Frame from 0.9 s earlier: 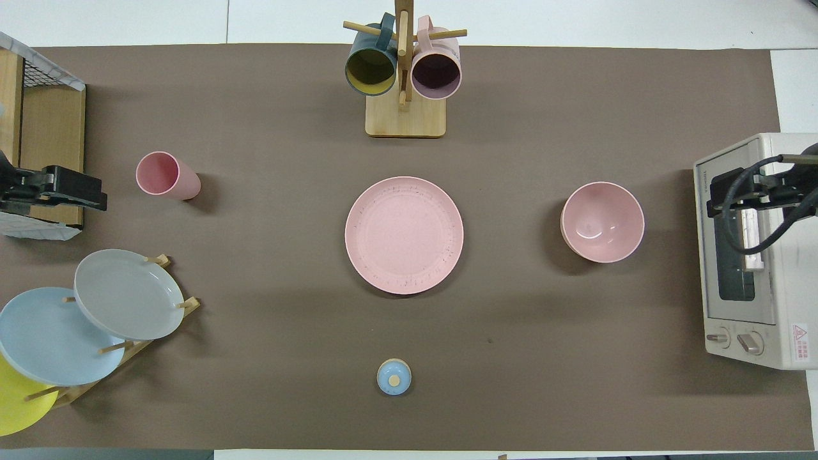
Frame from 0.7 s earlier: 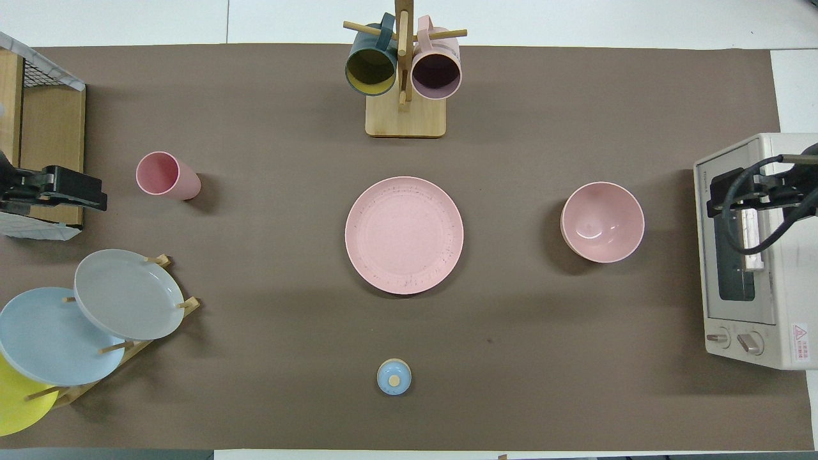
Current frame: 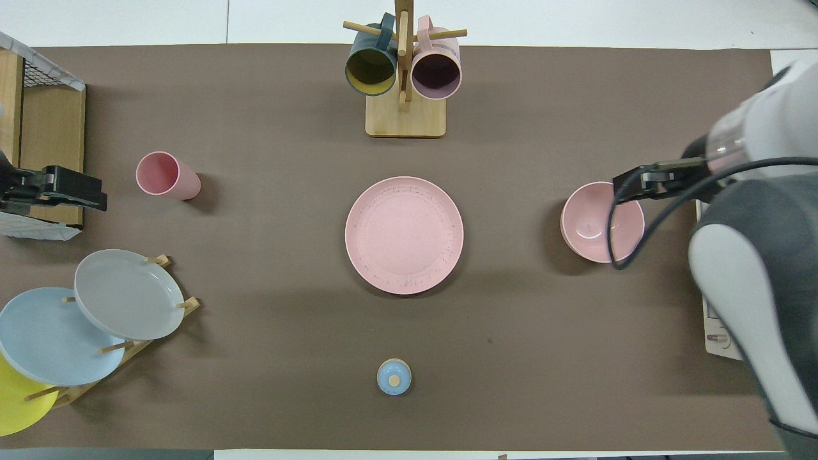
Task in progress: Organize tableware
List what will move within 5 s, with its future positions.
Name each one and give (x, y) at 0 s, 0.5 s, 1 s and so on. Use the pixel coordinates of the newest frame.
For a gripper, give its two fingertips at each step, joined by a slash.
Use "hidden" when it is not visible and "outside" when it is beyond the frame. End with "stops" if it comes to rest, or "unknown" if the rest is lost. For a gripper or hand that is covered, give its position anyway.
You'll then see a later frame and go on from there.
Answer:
pink bowl: (602, 222) (602, 222) (602, 222) (572, 216) (542, 211) (438, 227) (411, 235) stops
pink cup without handle: (167, 175) (167, 175) (167, 175) (167, 175) (167, 175) (167, 175) (167, 175) (167, 175) (167, 175) (160, 170) (204, 171)
robot's left gripper: (98, 201)/(25, 205) (98, 201)/(25, 205) (98, 201)/(25, 205) (97, 201)/(25, 205) (97, 201)/(25, 205) (132, 184)/(68, 188) (184, 166)/(133, 170) (198, 171)/(150, 174) (198, 178)/(170, 179) (181, 171)/(178, 171) (209, 145)/(206, 146)
robot's right gripper: (687, 192)/(622, 196) (602, 217)/(552, 220) (576, 233)/(548, 236) (571, 233)/(565, 234) (528, 222)/(525, 222) (389, 239)/(387, 239) (369, 234)/(367, 234) (375, 236)/(372, 236) (410, 214)/(369, 213) (569, 182)/(505, 185) (688, 207)/(621, 214)

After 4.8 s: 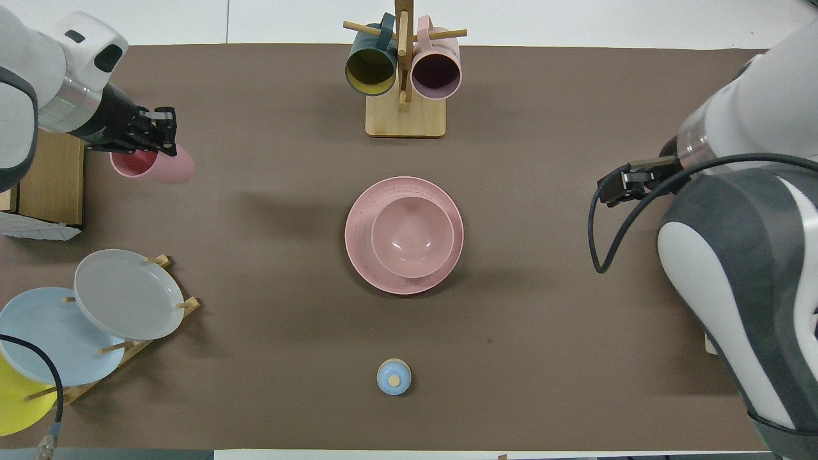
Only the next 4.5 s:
pink cup without handle: (151, 157) (308, 196) hidden hidden hidden (409, 233) stops
robot's left gripper: (170, 148)/(167, 149) (348, 176)/(345, 177) (414, 215)/(411, 216) (418, 218)/(416, 220) (418, 220)/(415, 222) (422, 201)/(390, 220) (251, 152)/(191, 186) (105, 188)/(34, 205) (126, 201)/(55, 212) (123, 240)/(48, 249)
robot's right gripper: (678, 192)/(611, 199) (691, 210)/(625, 216) (710, 206)/(645, 209) (711, 207)/(646, 210) (718, 206)/(653, 209) (791, 208)/(719, 203) (808, 208)/(735, 202) (800, 207)/(726, 203) (811, 210)/(737, 204) (807, 210)/(733, 205)

